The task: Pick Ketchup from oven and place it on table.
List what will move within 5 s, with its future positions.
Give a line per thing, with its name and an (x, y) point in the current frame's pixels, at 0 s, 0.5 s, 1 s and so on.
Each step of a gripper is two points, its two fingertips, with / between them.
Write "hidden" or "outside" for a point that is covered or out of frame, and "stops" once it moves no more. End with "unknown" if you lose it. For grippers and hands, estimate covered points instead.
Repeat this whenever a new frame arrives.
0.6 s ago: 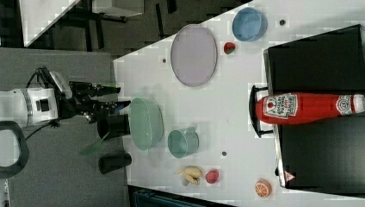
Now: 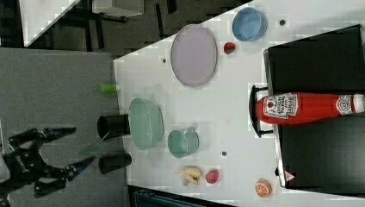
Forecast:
red plush ketchup bottle: (307, 107) (307, 107) (307, 107) (308, 107) (310, 106) (311, 105) (260, 90) (193, 83) (121, 83) (156, 93) (191, 103)
black robot gripper: (76, 130)/(95, 157) (159, 117)/(174, 151) (241, 104)/(253, 144) (264, 102)/(274, 140) (268, 103)/(278, 135) (272, 104)/(281, 131) (235, 89)/(243, 121) (180, 87)/(189, 115) (116, 95)/(130, 112) (150, 102)/(162, 119) (184, 110)/(194, 126)

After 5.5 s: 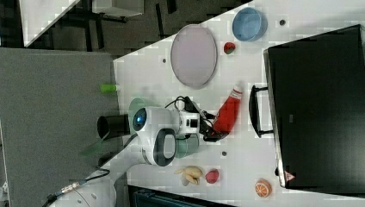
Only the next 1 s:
black robot gripper: (219, 118)/(227, 134) (198, 110)/(208, 128) (133, 97)/(148, 117)

